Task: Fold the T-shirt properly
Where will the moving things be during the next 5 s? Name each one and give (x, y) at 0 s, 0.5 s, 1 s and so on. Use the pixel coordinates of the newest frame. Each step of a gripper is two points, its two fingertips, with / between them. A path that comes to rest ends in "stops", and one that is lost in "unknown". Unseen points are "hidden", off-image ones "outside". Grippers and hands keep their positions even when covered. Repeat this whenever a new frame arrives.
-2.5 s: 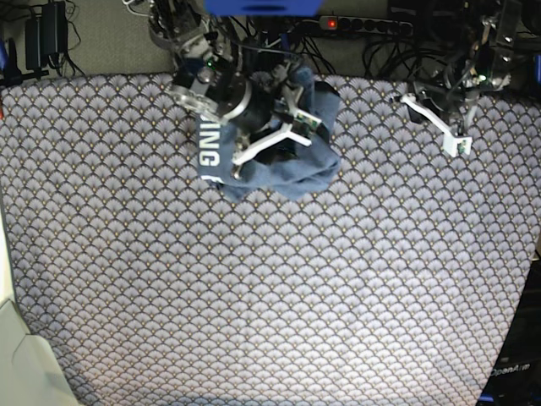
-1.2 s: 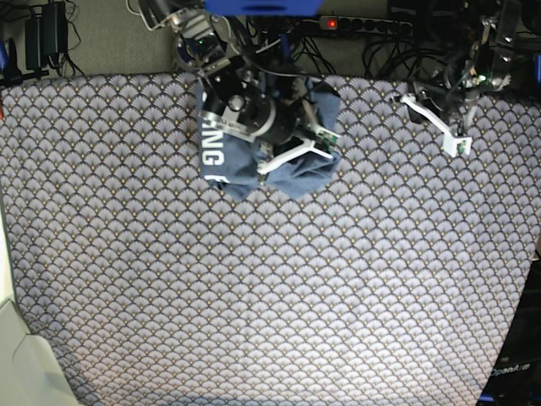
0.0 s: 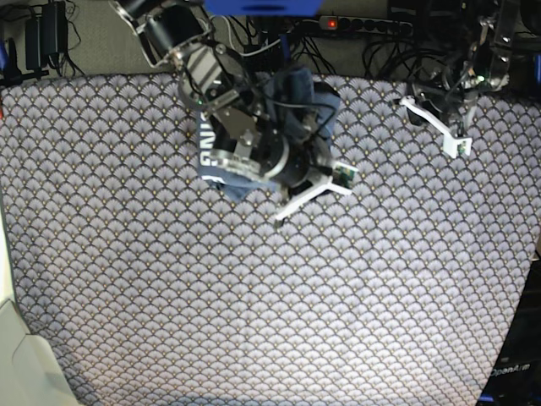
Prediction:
robot's left gripper: (408, 119)/(408, 119) (408, 119)/(408, 119) (408, 120)/(407, 120) (405, 127)/(405, 127) (405, 127)/(405, 127) (406, 127)/(405, 127) (406, 127)/(406, 127) (407, 132)/(406, 132) stops
robot's right gripper: (332, 181)/(331, 184) (338, 190)/(338, 193) (306, 209)/(305, 211) (319, 152)/(315, 164) (337, 146)/(326, 175) (335, 152)/(324, 181) (344, 148)/(334, 178) (338, 152)/(332, 172) (336, 168)/(335, 171) (337, 199)/(336, 201) (339, 203)/(339, 205)

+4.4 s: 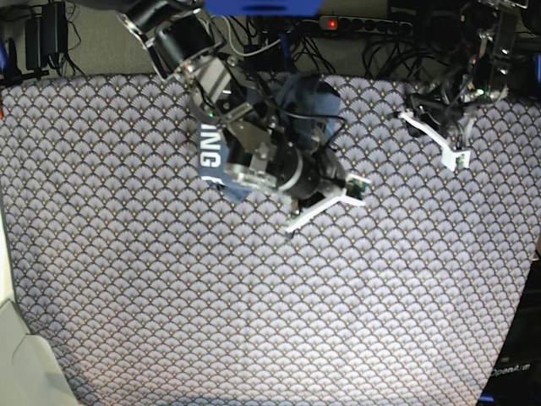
blue T-shirt with white lettering: (269, 139) (270, 140) (269, 140) (269, 140) (269, 140) (269, 140) (268, 145) (267, 155) (261, 174) (255, 195) (258, 195)
robot's left gripper: (407, 133)/(406, 133) (406, 132)/(406, 132) (405, 131)/(404, 131) (381, 128)/(381, 128) (360, 124)/(343, 126) (331, 99)/(330, 100) (313, 96)/(313, 96) (305, 128)/(304, 128) (297, 208)/(297, 208) (292, 263)/(292, 263) (365, 228)/(365, 228)
robot's right gripper: (336, 192)/(336, 195) (339, 201)/(339, 204) (341, 198)/(338, 208) (359, 229)/(349, 253) (235, 227)/(220, 247) (165, 194)/(149, 210) (171, 173)/(154, 189) (183, 143)/(167, 158) (187, 131)/(172, 146) (188, 150)/(172, 165) (228, 130)/(213, 146)

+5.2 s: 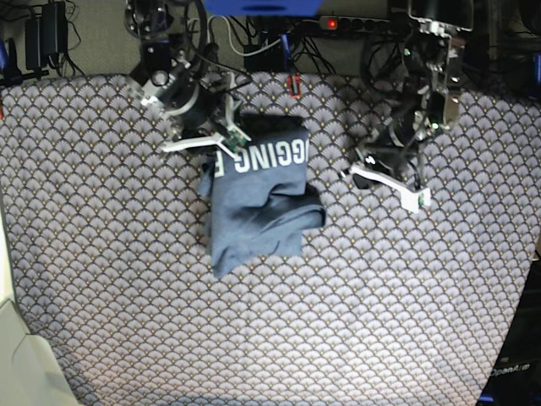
robot's left gripper: (355, 187)/(354, 187) (289, 181)/(289, 181) (312, 202)/(312, 202) (307, 217)/(307, 217) (288, 218)/(288, 218) (303, 194)/(303, 194) (282, 224)/(282, 224) (292, 251)/(292, 251) (298, 291)/(297, 291) (289, 242)/(288, 242) (287, 254)/(287, 254)
robot's right gripper: (235, 129)/(220, 145) (202, 146)/(187, 164) (246, 168)/(229, 187) (261, 164)/(247, 180) (256, 170)/(248, 180) (256, 181)/(248, 191) (257, 172)/(249, 181) (253, 163)/(246, 172) (249, 162)/(241, 171) (242, 177)/(234, 187) (230, 158)/(222, 168)

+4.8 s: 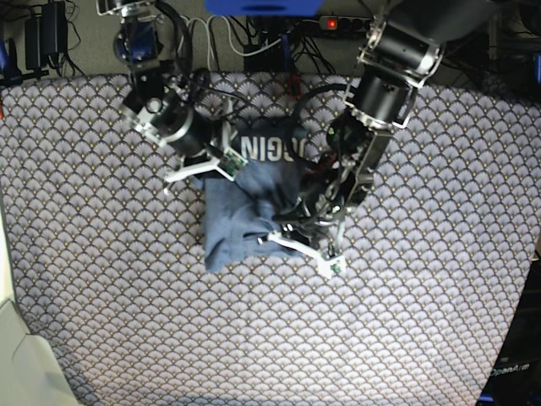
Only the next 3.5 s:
robot's left gripper: (289, 246)/(288, 246) (297, 282)/(297, 282) (342, 203)/(341, 203) (351, 106)/(350, 106) (357, 54)/(356, 54) (350, 8)/(349, 8) (348, 3)/(347, 3) (366, 8)/(366, 8)
robot's right gripper: (240, 162)/(232, 172) (207, 164)/(199, 174) (191, 113)/(182, 122) (162, 78)/(152, 85) (159, 32)/(149, 38) outside outside (183, 10)/(175, 10)

